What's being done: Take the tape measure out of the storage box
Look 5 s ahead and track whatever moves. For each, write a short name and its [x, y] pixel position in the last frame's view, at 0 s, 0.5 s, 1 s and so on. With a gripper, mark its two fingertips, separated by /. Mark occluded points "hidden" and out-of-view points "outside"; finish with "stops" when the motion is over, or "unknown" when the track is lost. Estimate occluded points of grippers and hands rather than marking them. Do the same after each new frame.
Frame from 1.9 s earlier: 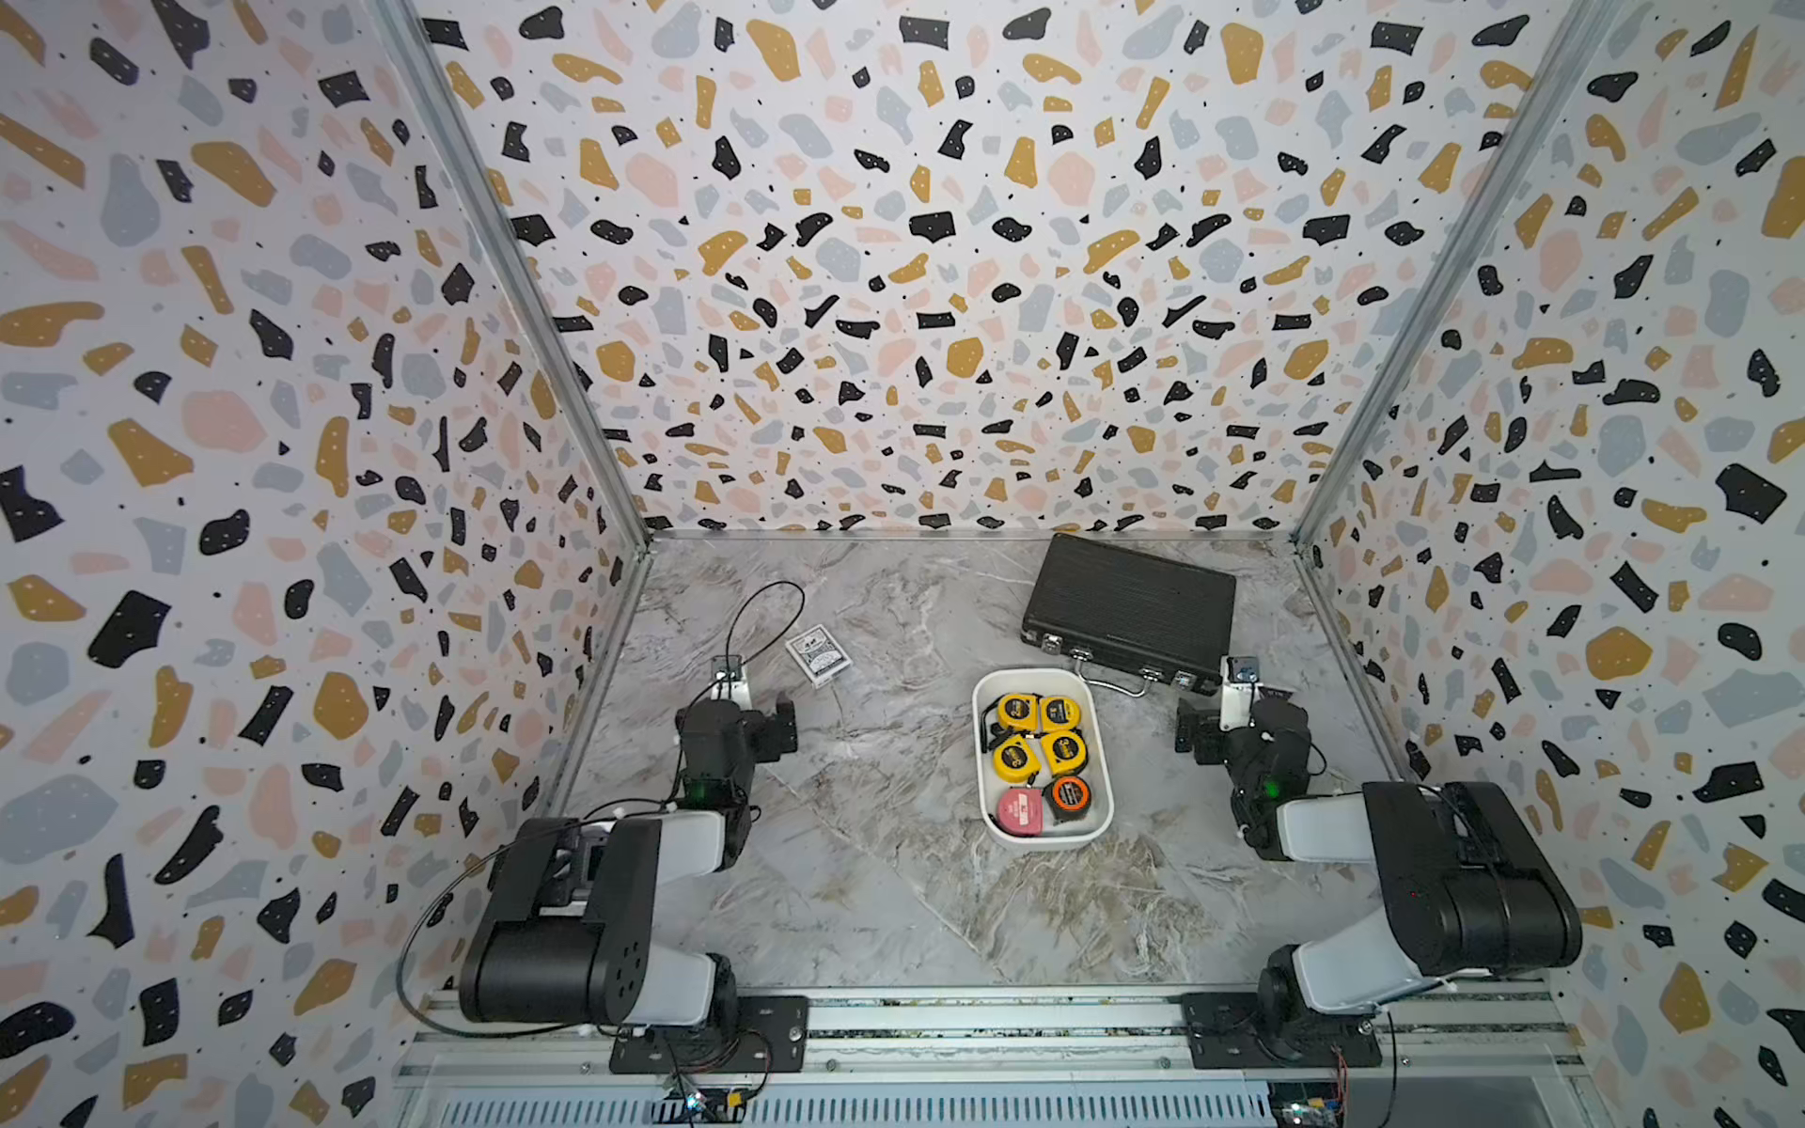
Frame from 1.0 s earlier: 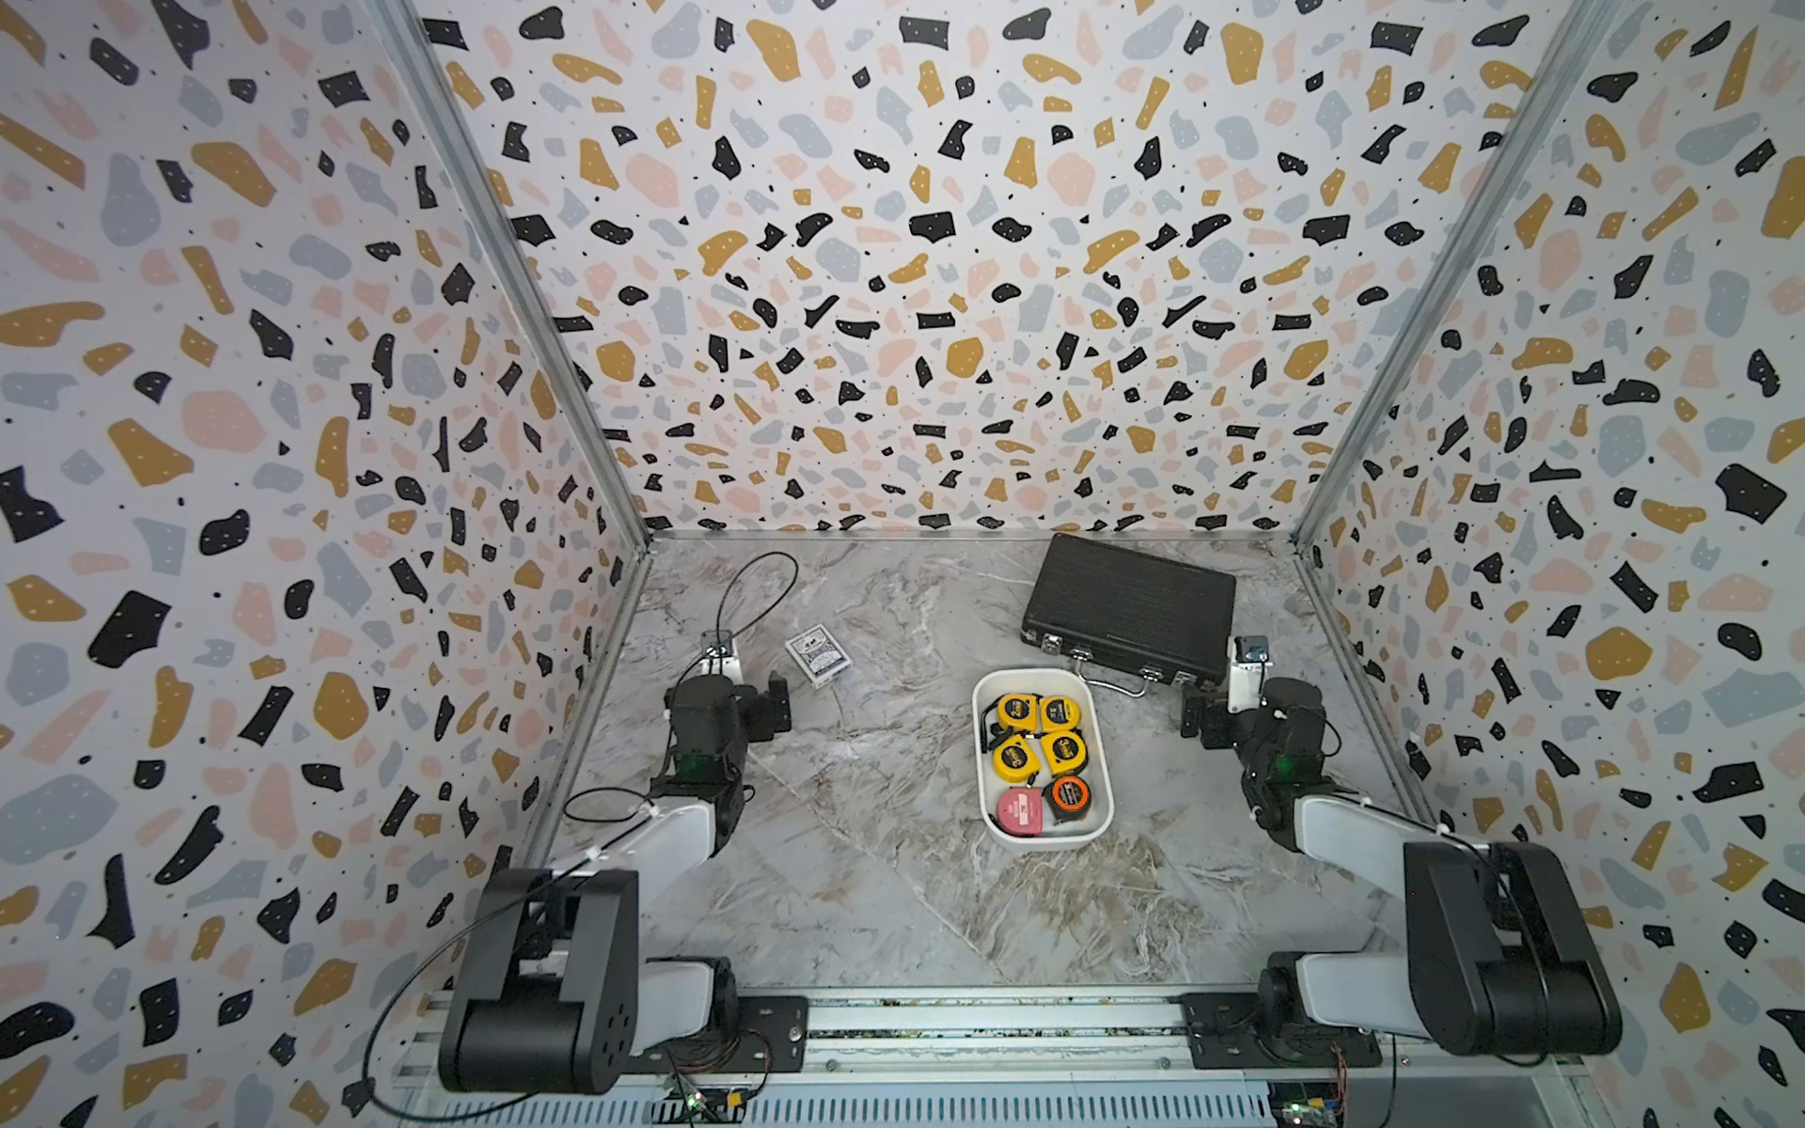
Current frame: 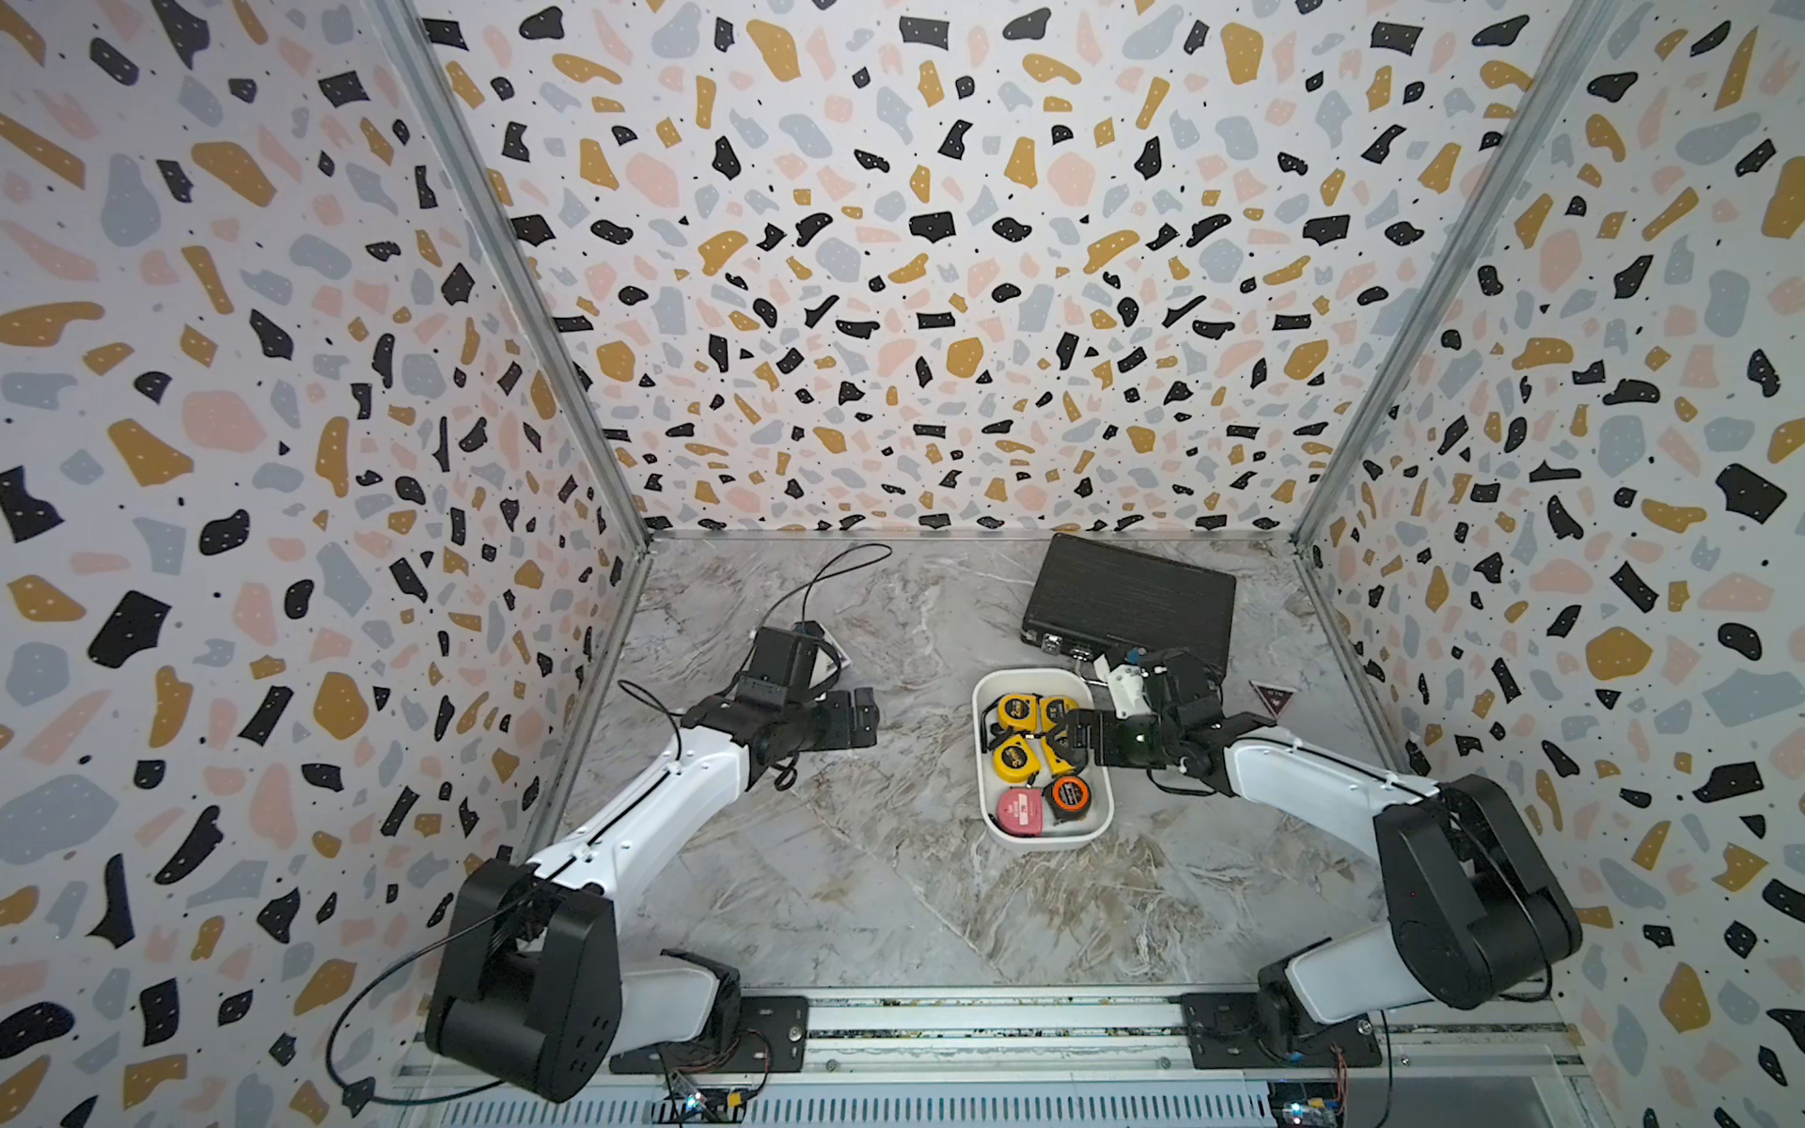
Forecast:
white storage box: [1041, 759] [1023, 760] [1005, 761] [990, 764] [937, 764] stops
yellow tape measure: [1015, 759] [997, 761] [979, 764] [965, 766] [921, 765] stops
yellow tape measure: [1063, 750] [1044, 751] [1025, 753] [1010, 755] [968, 760] stops
yellow tape measure: [1015, 711] [997, 713] [979, 716] [965, 719] [932, 719] hidden hidden hidden hidden hidden hidden
yellow tape measure: [1058, 713] [1037, 713] [1017, 713] [1003, 716] [972, 721] stops
pink tape measure: [1021, 809] [1003, 813] [985, 817] [970, 820] [915, 818] stops
orange and black tape measure: [1069, 798] [1051, 798] [1033, 798] [1020, 800] [964, 808] stops
left gripper: [871, 742]/[871, 694] [910, 751]/[911, 705] [948, 760]/[951, 717] [938, 770]/[950, 735] [895, 759]/[909, 728] [897, 765]/[936, 752] [887, 772]/[940, 764] [888, 773]/[942, 762] stops
right gripper: [1066, 759]/[1066, 716] [1048, 759]/[1048, 716] [1030, 759]/[1030, 716] [1031, 763]/[1031, 721] [1025, 762]/[1025, 722] [1026, 764]/[1028, 722] [1029, 764]/[1029, 725] [1029, 764]/[1029, 722] [1027, 764]/[1027, 722] [1027, 764]/[1027, 722] [1017, 752]/[1019, 712]

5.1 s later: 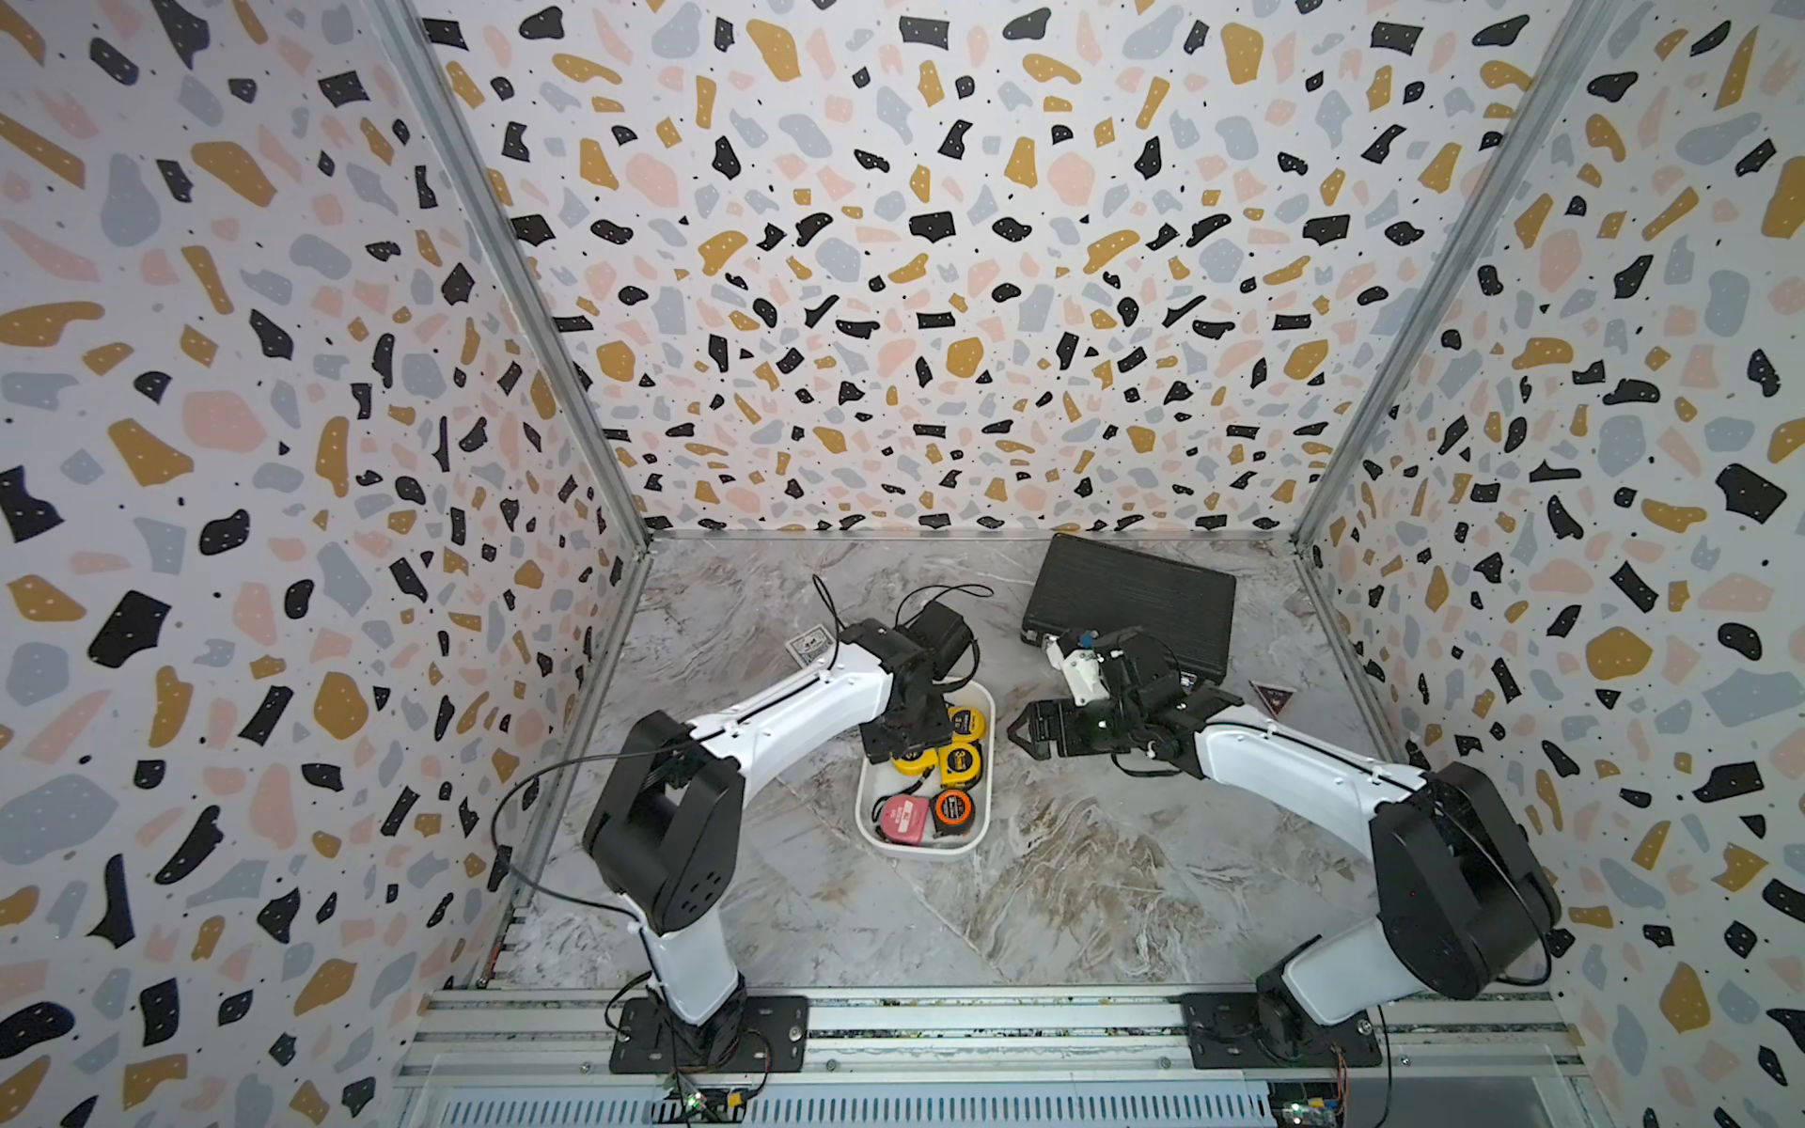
yellow tape measure: [914, 756] [939, 728] [987, 711] [1012, 702] [1038, 707] [1093, 718] [1123, 767] stops
left gripper: [891, 759]/[939, 747] [917, 742]/[959, 713] [970, 725]/[1007, 691] [996, 716]/[1029, 682] [994, 719]/[1028, 686] [982, 727]/[1024, 696] [951, 761]/[1004, 744] [948, 773]/[1004, 756] [945, 778]/[1004, 764] stops
right gripper: [1015, 750]/[1018, 711] [1032, 753]/[1015, 708] [1032, 742]/[1012, 697] [1027, 728]/[1018, 694] [1047, 726]/[1044, 698] [1097, 735]/[1102, 707] [1125, 781]/[1134, 753] [1125, 787]/[1134, 750] [1151, 781]/[1148, 744] stops

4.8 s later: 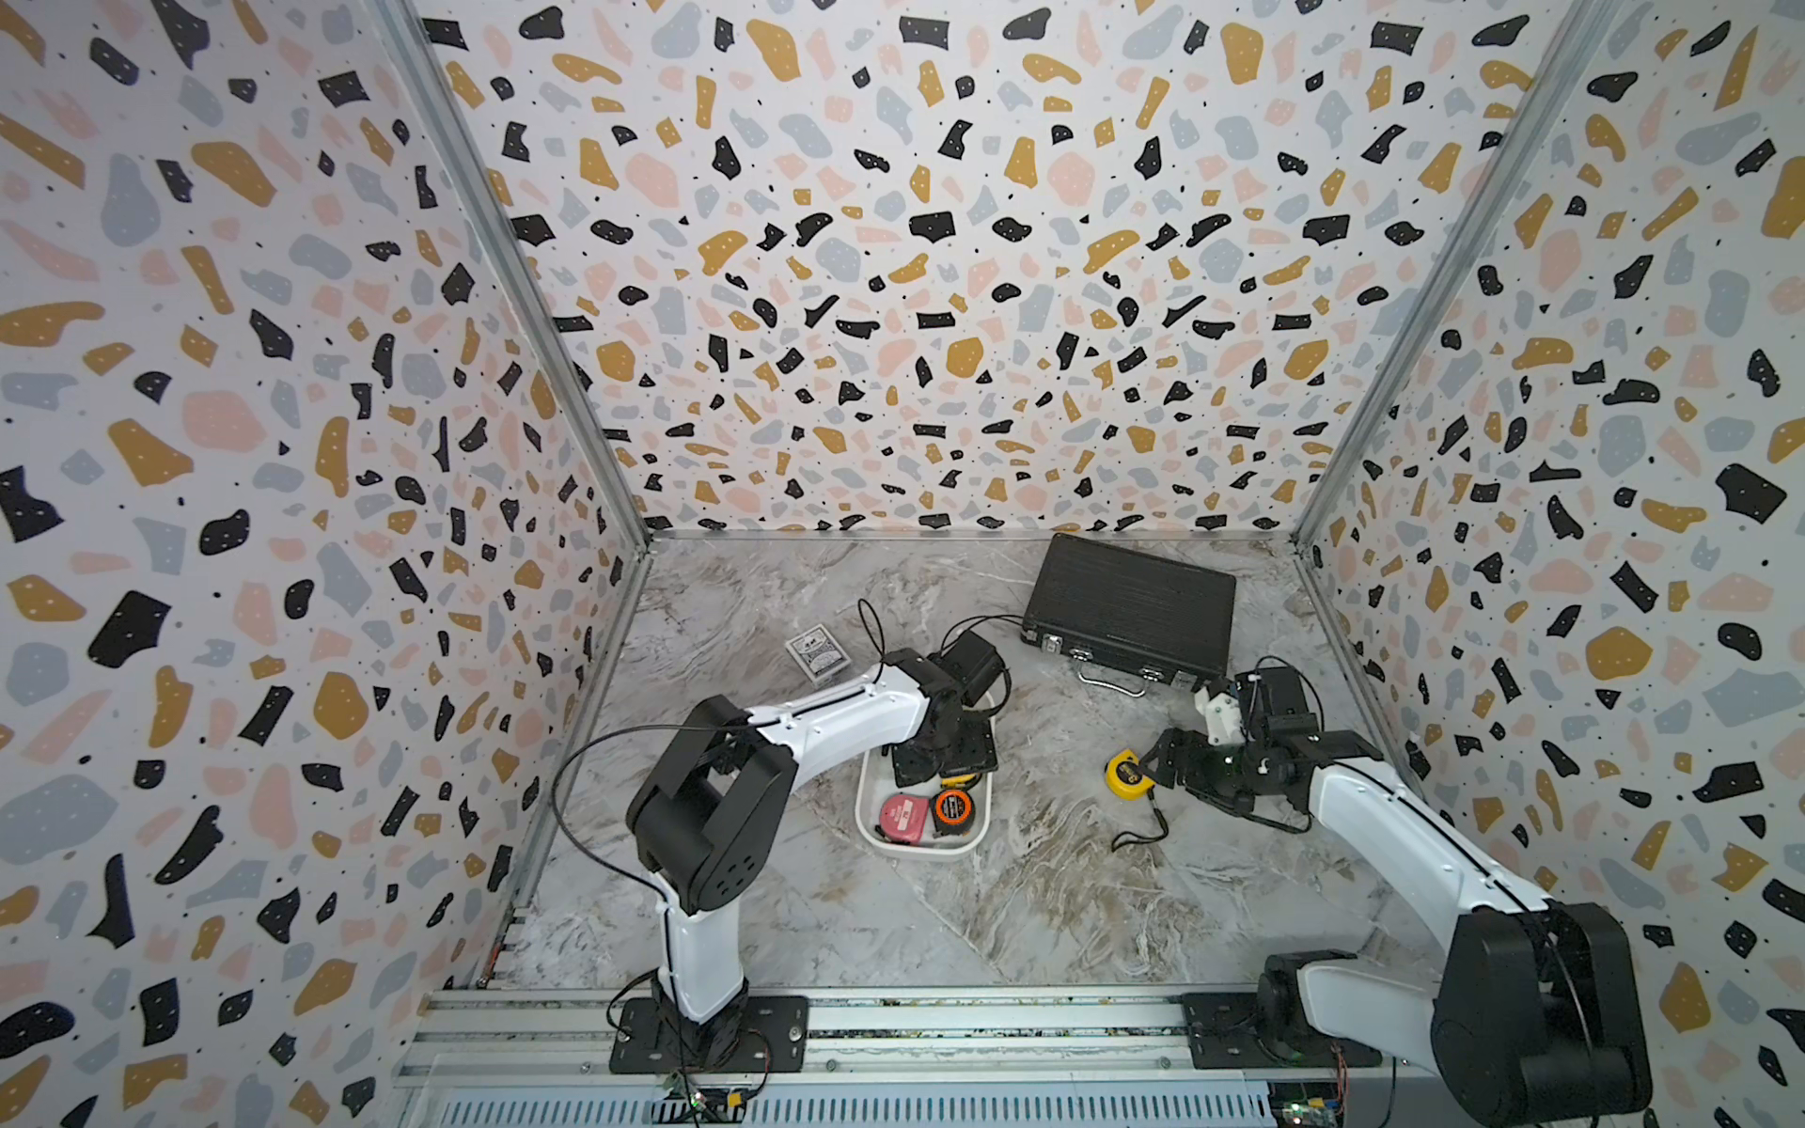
yellow tape measure: [959, 764] [961, 766] [962, 767] [962, 767] [956, 765] [955, 749] [992, 732] [1041, 726] [1066, 721] [1060, 732] [1048, 762]
left gripper: [934, 781]/[990, 764] [938, 777]/[992, 758] [941, 777]/[991, 754] [942, 778]/[988, 753] [937, 777]/[982, 753] [934, 762]/[979, 736] [973, 748]/[1017, 716] [1022, 741]/[1061, 703] [1045, 737]/[1081, 697] [1036, 738]/[1076, 698] [996, 741]/[1041, 706]
right gripper: [1151, 781]/[1151, 744] [1149, 779]/[1149, 742] [1142, 776]/[1142, 740] [1138, 775]/[1138, 739] [1133, 772]/[1133, 737] [1116, 778]/[1104, 743] [1095, 786]/[1066, 744] [1081, 774]/[1055, 730] [1077, 756]/[1064, 721] [1066, 757]/[1066, 727] [1054, 779]/[1061, 751]

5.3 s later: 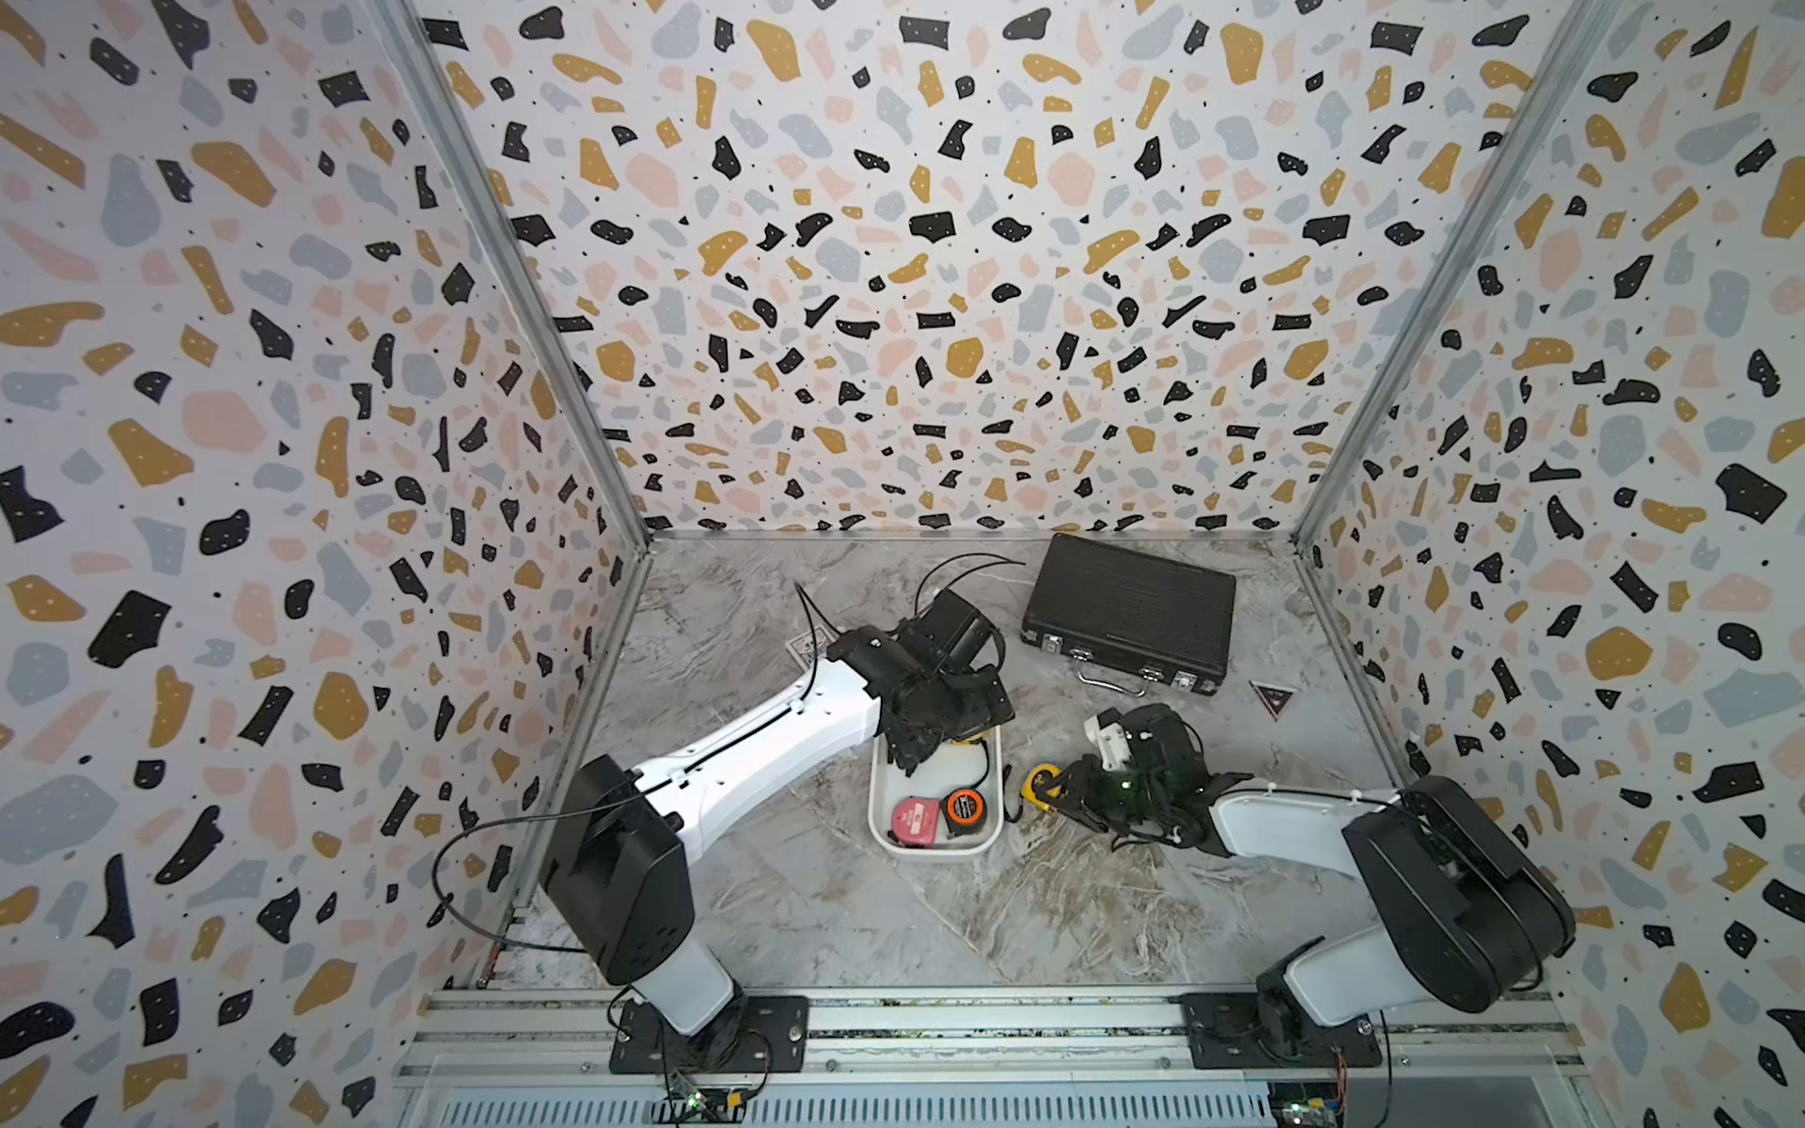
yellow tape measure: hidden hidden hidden [928, 725] [928, 725] [928, 725] [928, 725] [925, 725] hidden [1032, 713] [1059, 717]
left gripper: [959, 744]/[1007, 713] [943, 747]/[996, 724] [923, 742]/[981, 727] [912, 729]/[968, 724] [907, 728]/[963, 722] [905, 726]/[959, 722] [905, 725]/[954, 722] [902, 725]/[949, 722] [922, 725]/[972, 711] [983, 728]/[1027, 699] [1039, 734]/[1074, 698]
right gripper: [1049, 801]/[1058, 773] [1054, 804]/[1060, 773] [1069, 807]/[1069, 770] [1075, 807]/[1075, 770] [1075, 807]/[1075, 770] [1073, 805]/[1073, 769] [1072, 804]/[1072, 767] [1072, 804]/[1070, 767] [1077, 789]/[1061, 754] [1087, 778]/[1058, 739] [1091, 774]/[1065, 734]

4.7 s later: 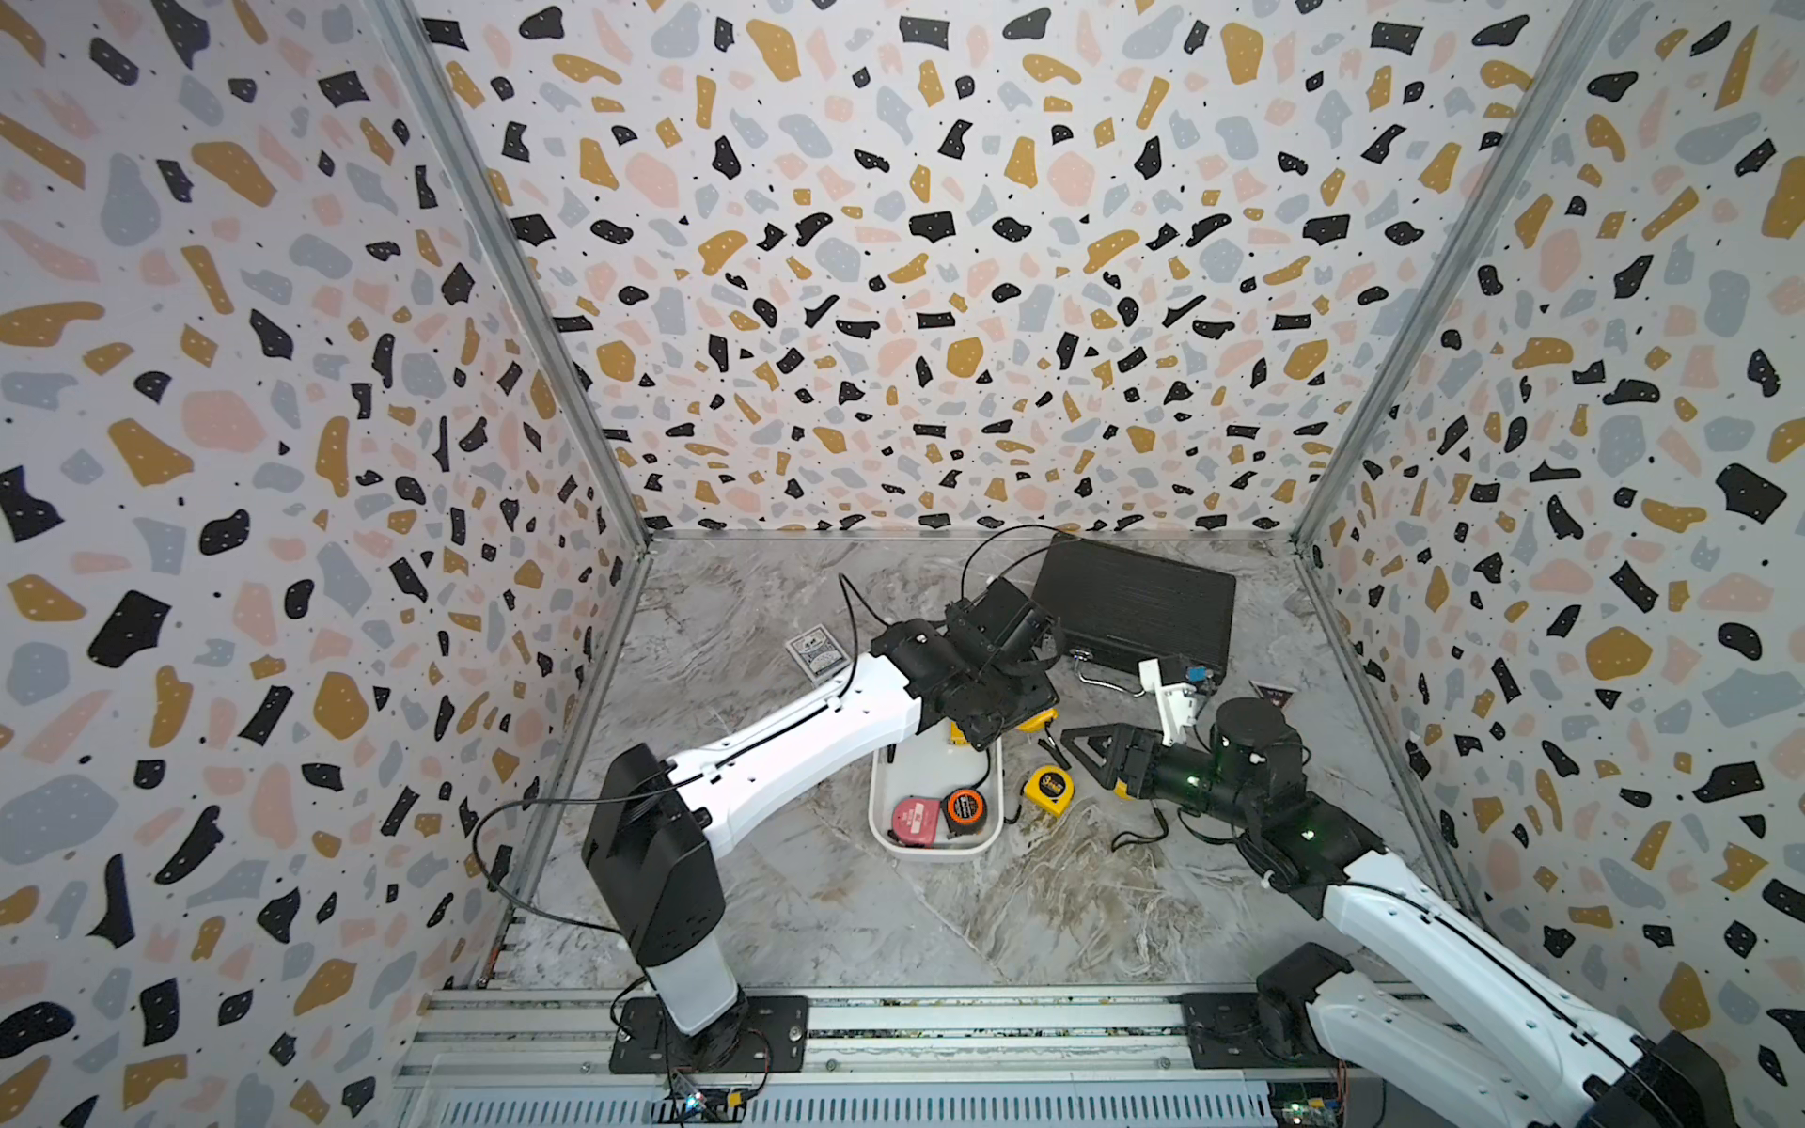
yellow tape measure: [1032, 713] [1077, 719] [1075, 740] [1075, 775] [1066, 834] [1061, 862] stops
left gripper: [1012, 730]/[1052, 697] [1057, 736]/[1089, 699] [1058, 752]/[1091, 715] [1040, 744]/[1081, 708] [998, 740]/[1042, 709] [970, 749]/[1021, 727] [954, 756]/[1010, 740] [938, 754]/[994, 739] [938, 738]/[993, 728] stops
right gripper: [1091, 778]/[1060, 736] [1091, 770]/[1068, 733] [1091, 767]/[1079, 738] [1085, 798]/[1082, 770] [1073, 852]/[1077, 824] [1067, 877]/[1073, 849] [1075, 883]/[1073, 848] [1090, 883]/[1079, 843] [1090, 862]/[1075, 828] [1087, 850]/[1070, 817] [1084, 845]/[1067, 813]

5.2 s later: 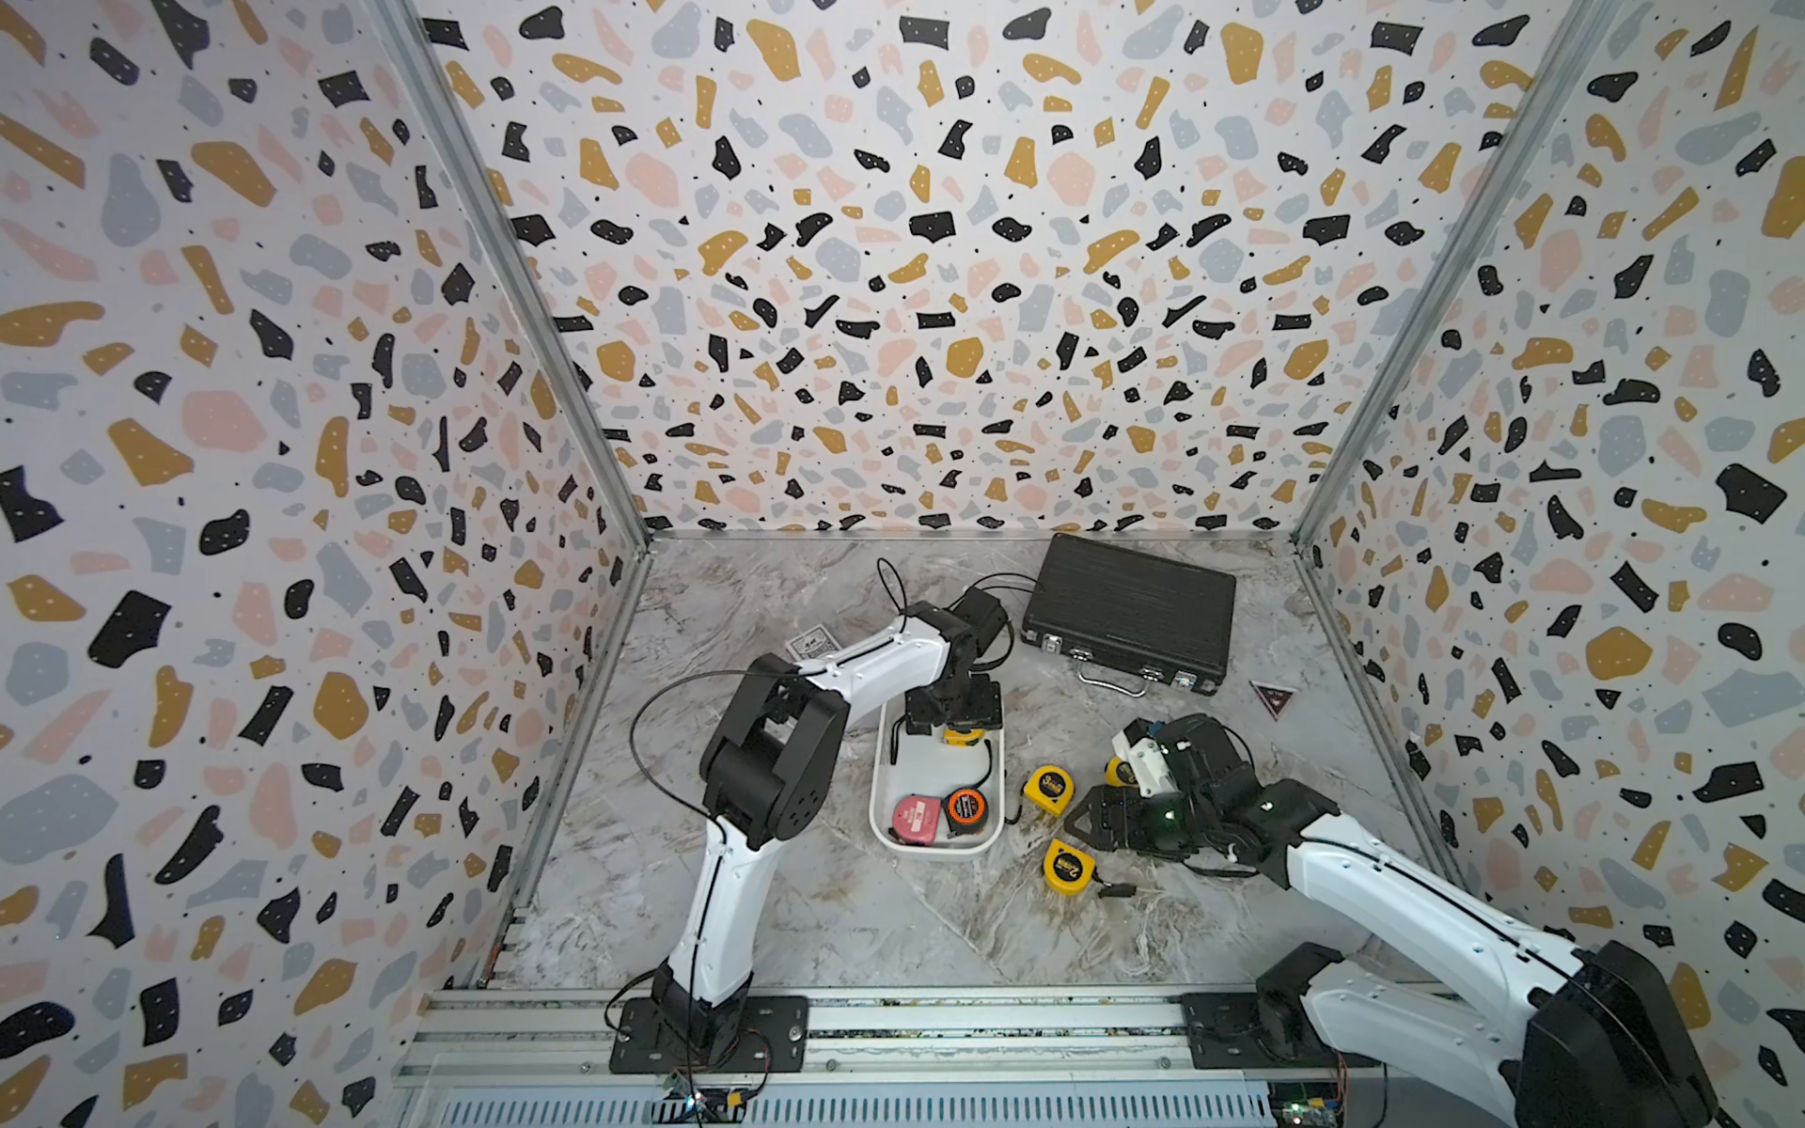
yellow tape measure: [965, 725] [955, 731] [949, 733] [981, 713] [1033, 714] [1059, 718] [1068, 712] [1072, 712] [1058, 725] stops
left gripper: [945, 728]/[996, 719] [934, 730]/[982, 726] [926, 732]/[974, 729] [961, 725]/[1008, 699] [1016, 728]/[1052, 694] [1039, 733]/[1073, 693] [1047, 726]/[1083, 685] [1041, 713]/[1080, 671] [998, 705]/[1038, 663] [984, 716]/[1024, 680] [967, 733]/[1012, 702]
right gripper: [1083, 843]/[1066, 812] [1079, 837]/[1061, 806] [1075, 827]/[1055, 796] [1062, 795]/[1039, 756] [1075, 771]/[1045, 724] [1077, 758]/[1057, 718] [1079, 742]/[1070, 709] [1077, 733]/[1080, 703] [1060, 742]/[1072, 713] stops

